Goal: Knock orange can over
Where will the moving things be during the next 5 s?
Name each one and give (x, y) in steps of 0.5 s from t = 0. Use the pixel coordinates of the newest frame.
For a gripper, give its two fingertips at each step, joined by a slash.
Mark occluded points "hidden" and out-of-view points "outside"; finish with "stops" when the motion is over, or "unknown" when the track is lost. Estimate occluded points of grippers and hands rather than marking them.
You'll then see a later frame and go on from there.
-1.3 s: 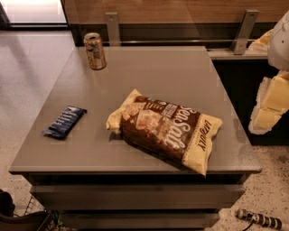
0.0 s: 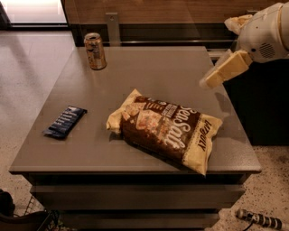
robot gripper: (203, 85)/(227, 23) (184, 68)/(216, 12) (166, 50)/(206, 1) (162, 52)/(202, 5) (150, 59)/(191, 16) (125, 63)/(162, 30) (108, 65)/(143, 36) (97, 64)/(131, 37) (90, 62)/(121, 36) (82, 61)/(111, 38) (81, 58)/(99, 41)

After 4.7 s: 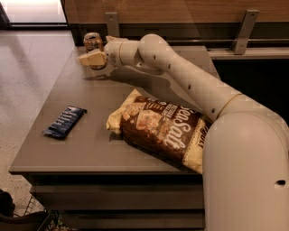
orange can: (95, 51) (92, 53) (90, 53) (89, 52) (93, 46) (97, 45) (101, 45) (104, 55) (105, 66) (101, 72) (100, 73)
robot gripper: (80, 60)/(107, 38) (81, 56)/(95, 43) (81, 55)/(89, 45) (81, 54)/(88, 43) (85, 49)/(90, 38) (89, 48)/(93, 39) (92, 48)/(95, 39) (96, 59)/(99, 50) (98, 73)/(101, 63) (95, 80)/(98, 70) (95, 82)/(98, 71)

